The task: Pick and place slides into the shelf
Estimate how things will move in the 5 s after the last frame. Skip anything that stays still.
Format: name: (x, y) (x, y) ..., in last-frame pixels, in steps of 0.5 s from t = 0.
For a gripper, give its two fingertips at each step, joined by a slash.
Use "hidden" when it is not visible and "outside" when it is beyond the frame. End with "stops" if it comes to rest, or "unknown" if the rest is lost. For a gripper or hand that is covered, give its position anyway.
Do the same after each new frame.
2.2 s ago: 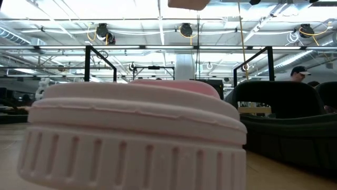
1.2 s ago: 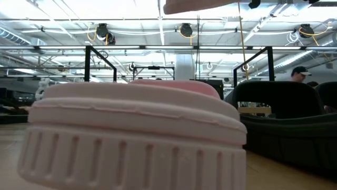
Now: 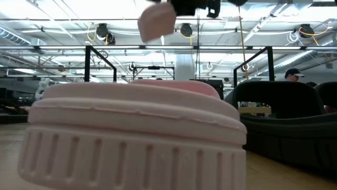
pink slide sandal: (159, 21) (148, 30) (140, 40) (134, 55) (132, 64) (130, 73) (125, 80) (120, 88) (116, 92) (112, 93) (109, 95)
wooden shelf with black metal frame: (178, 94) (178, 94) (178, 94) (178, 94) (178, 94) (178, 94) (176, 94) (174, 94) (172, 94) (170, 94) (167, 94)
robot's right gripper: (173, 24)/(173, 24) (171, 38)/(171, 38) (160, 36)/(160, 36) (151, 55)/(151, 55) (153, 64)/(153, 64) (152, 73)/(152, 73) (150, 79)/(150, 79) (141, 93)/(141, 93) (137, 94)/(137, 94) (134, 96)/(135, 97) (130, 99)/(132, 100)

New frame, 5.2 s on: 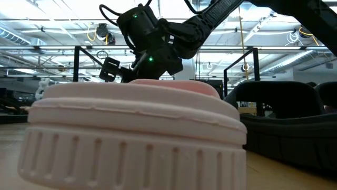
robot's left gripper: outside outside outside outside outside outside outside outside (163, 13)/(171, 0) (104, 77)/(108, 73) (100, 75)/(113, 61)
robot's right gripper: (130, 99)/(132, 100) (127, 101)/(129, 102) (131, 96)/(132, 97) (132, 95)/(134, 96) (127, 60)/(129, 61) outside outside outside outside outside outside

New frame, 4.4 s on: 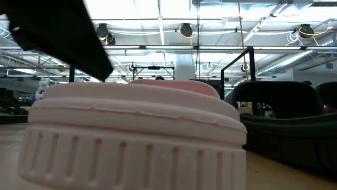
pink slide sandal: (137, 134) (137, 134) (137, 134) (135, 134) (134, 135) (132, 135) (120, 132) (115, 117) (126, 92) (144, 80) (162, 69)
black slide sandal: (295, 127) (295, 127) (295, 127) (295, 127) (295, 127) (295, 127) (309, 125) (318, 123) stops
robot's left gripper: (111, 78)/(115, 74) (98, 73)/(108, 62) (107, 93)/(123, 84) (122, 95)/(141, 84) (129, 97)/(148, 90) (128, 123)/(148, 121) (139, 113)/(153, 112) (148, 106)/(148, 105) (149, 26)/(149, 25) (163, 24)/(163, 24) (165, 52)/(165, 52)

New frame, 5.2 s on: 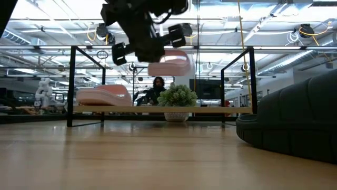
pink slide sandal: (170, 64) (160, 71) (150, 77) (147, 85) (146, 93) (142, 94) (141, 94) stops
robot's left gripper: (160, 61)/(160, 61) (147, 73)/(147, 73) (140, 78)/(140, 78) (139, 80)/(139, 80) (137, 88)/(137, 88) (134, 90)/(134, 90) (134, 91)/(134, 91) (133, 93)/(133, 93) (131, 93)/(134, 94) (130, 93)/(133, 93) (128, 93)/(136, 94)

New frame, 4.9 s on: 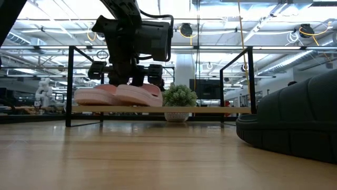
robot's left gripper: (129, 93)/(135, 93) (128, 92)/(137, 93) (129, 93)/(138, 93) (129, 91)/(138, 92) (129, 83)/(138, 83) (131, 75)/(140, 74) (133, 35)/(141, 31) outside outside outside outside
robot's right gripper: outside outside outside outside outside outside outside outside outside (127, 51)/(129, 51) (120, 47)/(124, 46)

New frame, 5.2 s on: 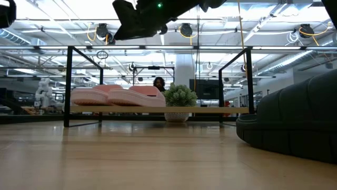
robot's right gripper: (120, 46)/(124, 46) (121, 55)/(125, 55) (138, 73)/(144, 72) (145, 86)/(156, 84) (140, 95)/(151, 94) (140, 98)/(151, 96) (147, 99)/(158, 96) (152, 99)/(159, 96) (154, 97)/(154, 97) (149, 94)/(149, 94) (145, 95)/(147, 95)

